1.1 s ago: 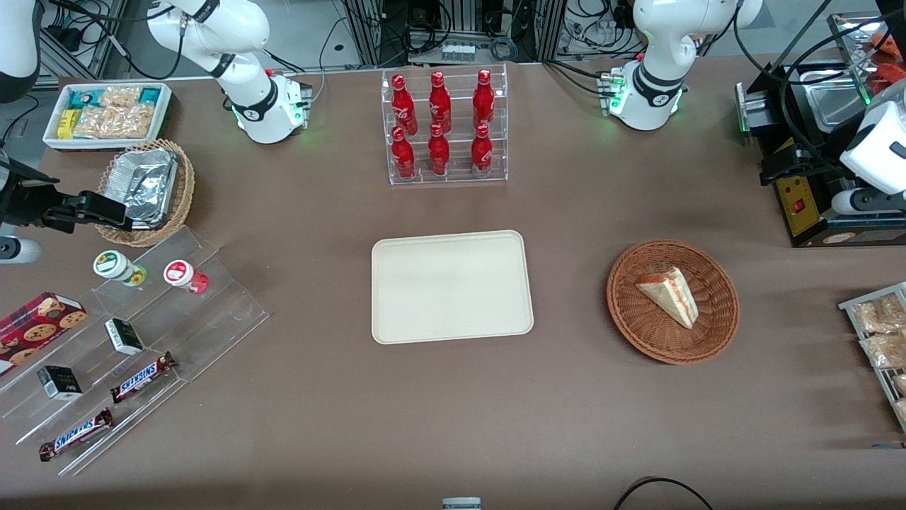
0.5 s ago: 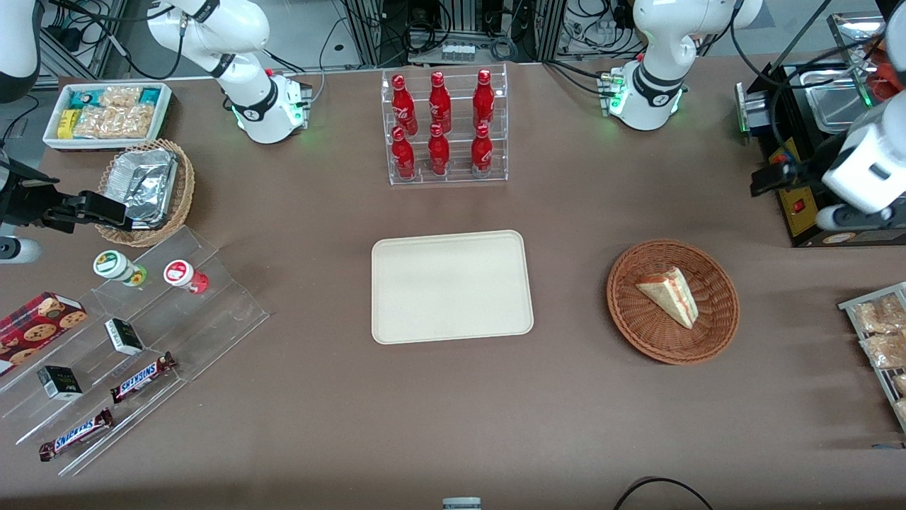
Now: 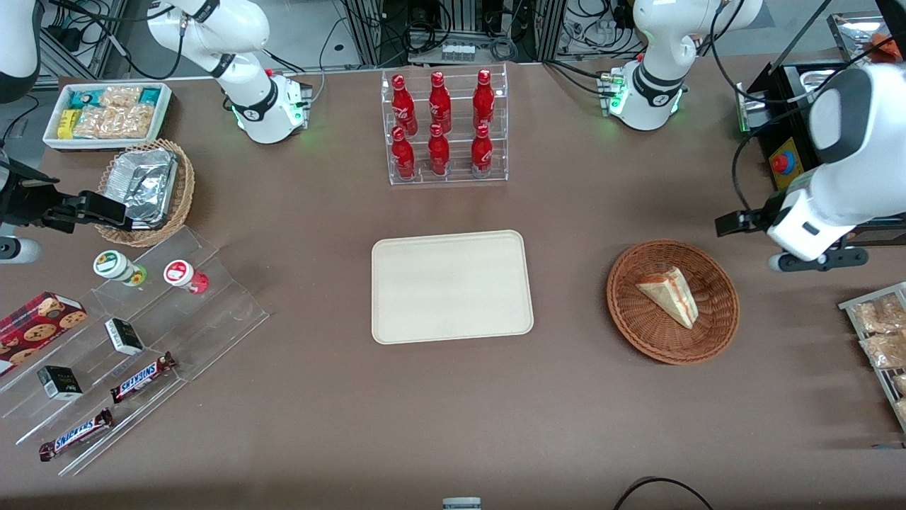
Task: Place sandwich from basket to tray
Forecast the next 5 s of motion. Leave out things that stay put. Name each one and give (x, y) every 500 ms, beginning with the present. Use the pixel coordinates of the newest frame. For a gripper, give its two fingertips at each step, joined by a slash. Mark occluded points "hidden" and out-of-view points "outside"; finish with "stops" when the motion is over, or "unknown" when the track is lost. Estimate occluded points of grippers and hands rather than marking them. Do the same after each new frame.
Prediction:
triangular sandwich: (671, 295) (671, 295) (671, 295) (671, 295) (671, 295) (671, 295) (671, 295) (674, 291) (658, 285) (593, 281) (520, 277)
gripper: (720, 232)/(768, 227) (695, 254)/(738, 244) (669, 283)/(704, 262) (663, 294)/(691, 269) (661, 292)/(689, 267) (658, 297)/(685, 273) (660, 293)/(676, 278) (668, 285)/(676, 278) (665, 277)/(671, 273) (583, 266)/(589, 264) (512, 261)/(519, 259)

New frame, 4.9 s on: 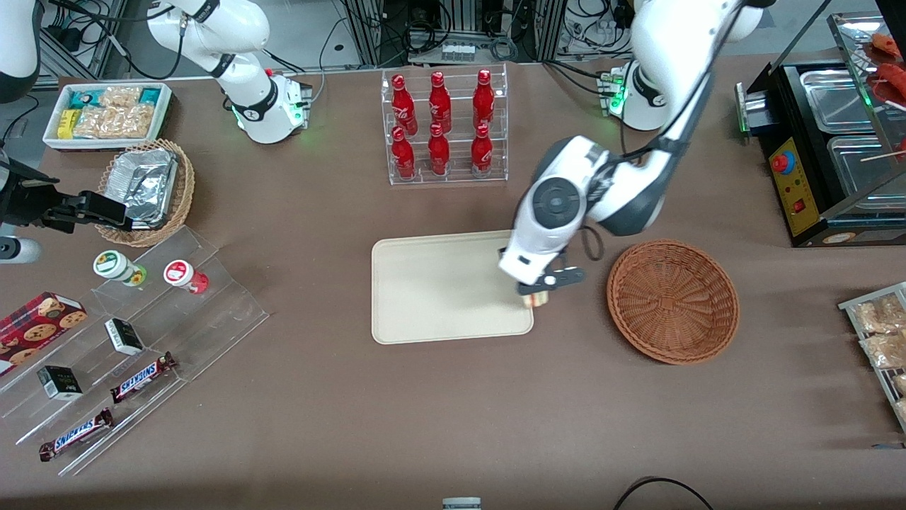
triangular sandwich: (529, 278) (475, 275) (459, 275) stops
gripper: (523, 260)/(529, 258) (469, 262)/(476, 260) (454, 261)/(461, 260) (458, 262)/(464, 262) (456, 266)/(462, 265) (448, 269)/(468, 265) (437, 269)/(475, 261) (442, 251)/(484, 242) (506, 252)/(554, 254) (591, 260)/(642, 268) (684, 255)/(737, 264)

